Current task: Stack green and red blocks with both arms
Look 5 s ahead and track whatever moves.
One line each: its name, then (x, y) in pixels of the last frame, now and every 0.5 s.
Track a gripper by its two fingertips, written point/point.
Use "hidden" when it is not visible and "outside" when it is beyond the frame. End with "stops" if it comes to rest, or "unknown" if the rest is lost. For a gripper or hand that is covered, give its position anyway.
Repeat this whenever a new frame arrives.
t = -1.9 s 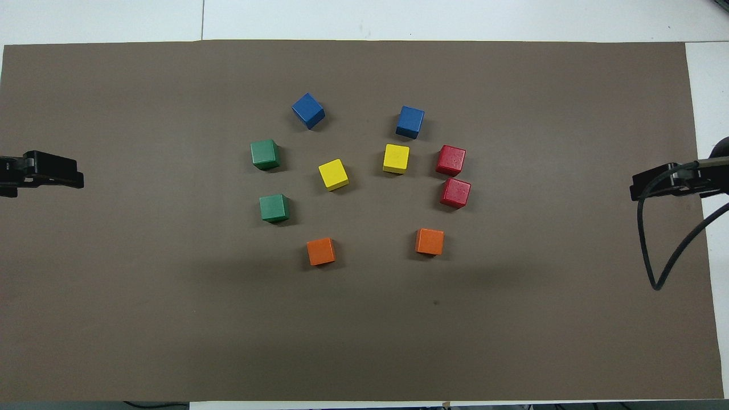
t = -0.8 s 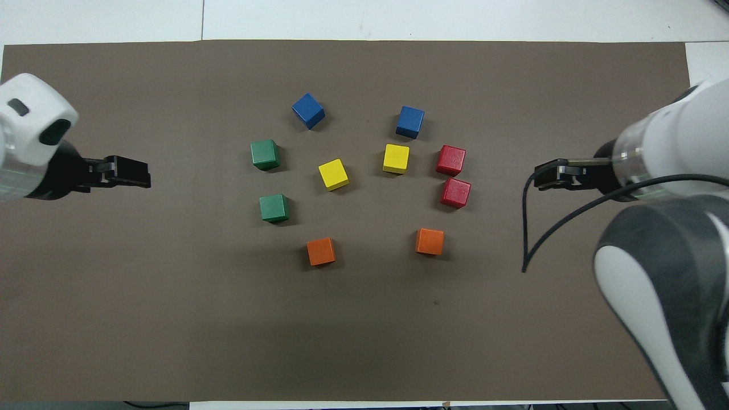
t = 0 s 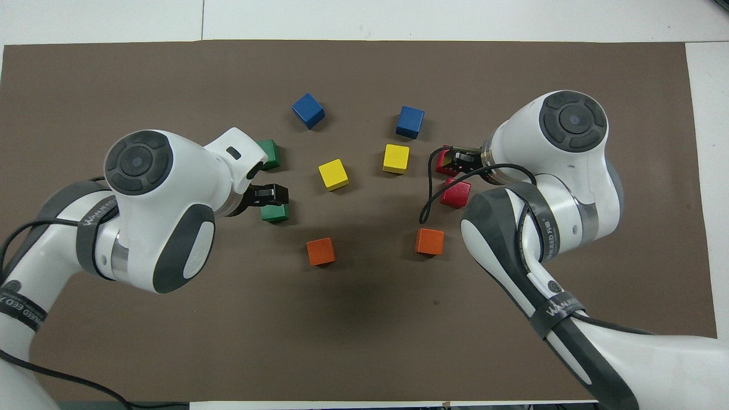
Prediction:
green block: (273, 208) (273, 208) (273, 208) (273, 208) (247, 198) (155, 193) (95, 205) (101, 201) stops
red block: (456, 194) (456, 194) (456, 194) (456, 194) (485, 175) (550, 154) (580, 164) (588, 174) stops
robot's left gripper: (276, 197)/(231, 201) (289, 201)/(247, 207) (299, 204)/(260, 212) (297, 204)/(260, 212) (282, 201)/(260, 205) (153, 181)/(128, 185) (108, 205)/(86, 207) (113, 200)/(92, 201) (119, 198)/(81, 197) (96, 157)/(54, 156) (231, 130)/(185, 137)
robot's right gripper: (498, 178)/(455, 168) (490, 181)/(449, 171) (473, 185)/(435, 175) (467, 190)/(439, 183) (480, 174)/(456, 169) (582, 140)/(556, 143) (590, 156)/(567, 159) (600, 166)/(577, 169) (597, 169)/(574, 172) (599, 168)/(571, 172) (629, 159)/(584, 165)

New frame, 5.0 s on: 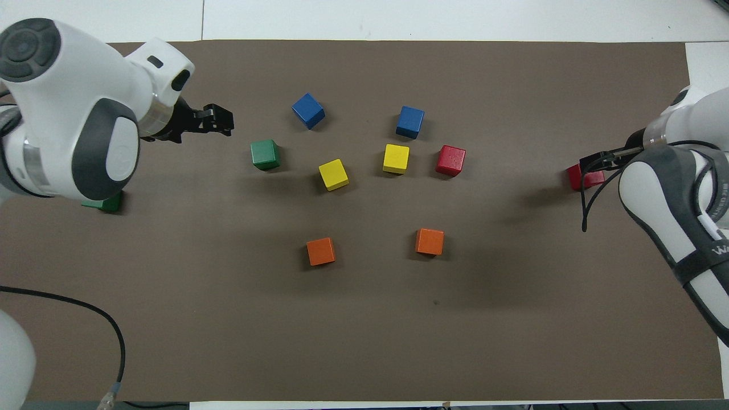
green block: (265, 154) (265, 154) (265, 154) (265, 154) (265, 154) (258, 153) (164, 147) (85, 172) (83, 187) stops
red block: (450, 159) (450, 159) (450, 159) (450, 159) (450, 159) (450, 159) (450, 160) (455, 161) (496, 140) (593, 138) (598, 149)
robot's left gripper: (225, 129)/(180, 136) (273, 133)/(231, 137) (271, 136)/(232, 141) (277, 143)/(238, 149) (278, 145)/(244, 150) (269, 148)/(247, 150) (178, 140)/(152, 141) (103, 169)/(78, 165) (103, 186)/(79, 181) (100, 188)/(77, 184) (105, 191)/(82, 187)
robot's right gripper: (627, 161)/(583, 168) (563, 137)/(514, 136) (501, 143)/(457, 133) (490, 143)/(449, 131) (476, 141)/(436, 130) (473, 152)/(435, 141) (471, 162)/(434, 152) (465, 163)/(443, 158) (512, 142)/(486, 140) (609, 133)/(581, 137) (615, 149)/(590, 153)

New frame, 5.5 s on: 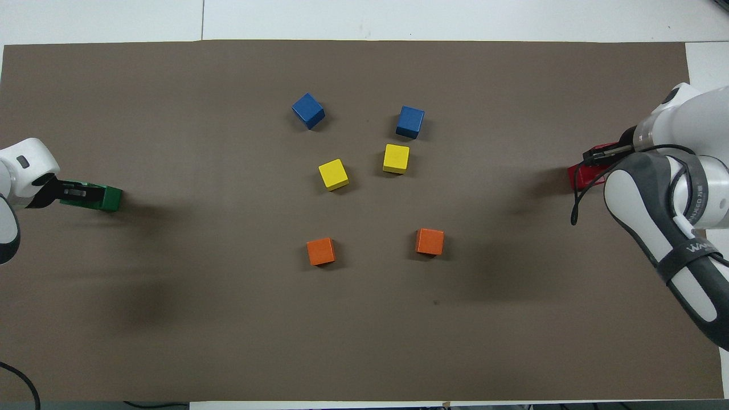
robot's left gripper: (97, 191)/(73, 188) (95, 188)/(71, 185) (98, 189)/(74, 185) (102, 189)/(65, 183) (97, 181)/(54, 174) (78, 157)/(31, 152) (79, 155)/(25, 160) (53, 172)/outside (43, 191)/outside (45, 202)/outside (48, 192)/outside
robot's right gripper: (614, 156)/(589, 160) (611, 164)/(586, 168) (610, 163)/(585, 168) (608, 164)/(584, 168) (607, 167)/(583, 171) (608, 168)/(583, 172) (608, 166)/(583, 170) (618, 167)/(577, 174) (620, 165)/(577, 172) (638, 154)/(591, 161) (667, 183)/(606, 190)

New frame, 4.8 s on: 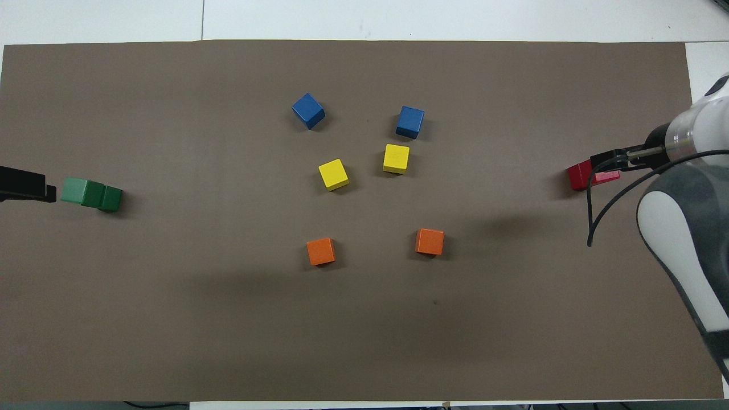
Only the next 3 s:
robot's right gripper: (650, 160)/(597, 166) (691, 204)/(625, 210) (694, 209)/(633, 214) (694, 191)/(635, 194) (692, 181)/(633, 186) (701, 182)/(641, 186) (707, 185)/(648, 188)

